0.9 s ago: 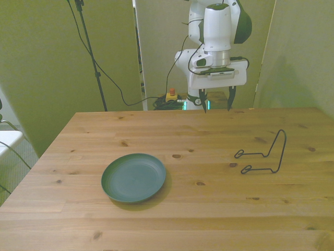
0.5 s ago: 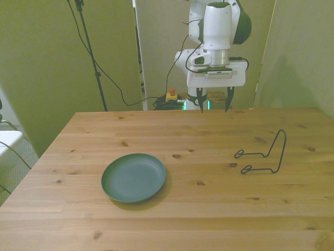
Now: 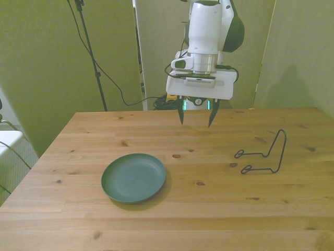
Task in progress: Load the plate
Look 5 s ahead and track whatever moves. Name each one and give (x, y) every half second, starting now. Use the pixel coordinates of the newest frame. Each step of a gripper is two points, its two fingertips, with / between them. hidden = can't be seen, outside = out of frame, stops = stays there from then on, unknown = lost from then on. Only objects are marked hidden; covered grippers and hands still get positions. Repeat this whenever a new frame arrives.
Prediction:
green plate: (134, 178) (134, 178) (134, 178) (134, 178) (134, 178) (134, 178) (135, 175) (136, 173) (140, 170) (164, 161) (206, 143)
robot gripper: (182, 125)/(209, 128) (164, 139)/(192, 144) (153, 155)/(181, 163) (151, 164)/(176, 173) (152, 169)/(174, 177) (153, 174)/(172, 181) (156, 175)/(169, 180) (159, 176)/(166, 179) (164, 175)/(167, 176) (188, 152)/(191, 154) (226, 126)/(230, 127)

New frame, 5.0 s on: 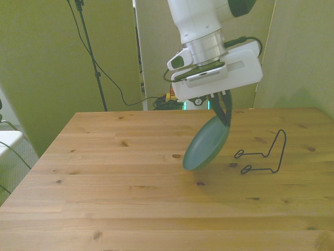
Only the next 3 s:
green plate: (206, 143) (243, 125) (247, 127) (262, 133) (272, 138) (275, 141) (271, 141)
robot gripper: (226, 126)/(230, 127) (262, 107)/(265, 107) (264, 105)/(267, 106) (283, 115)/(287, 115) (293, 121)/(296, 120) (293, 124)/(298, 122) (287, 127)/(298, 123)

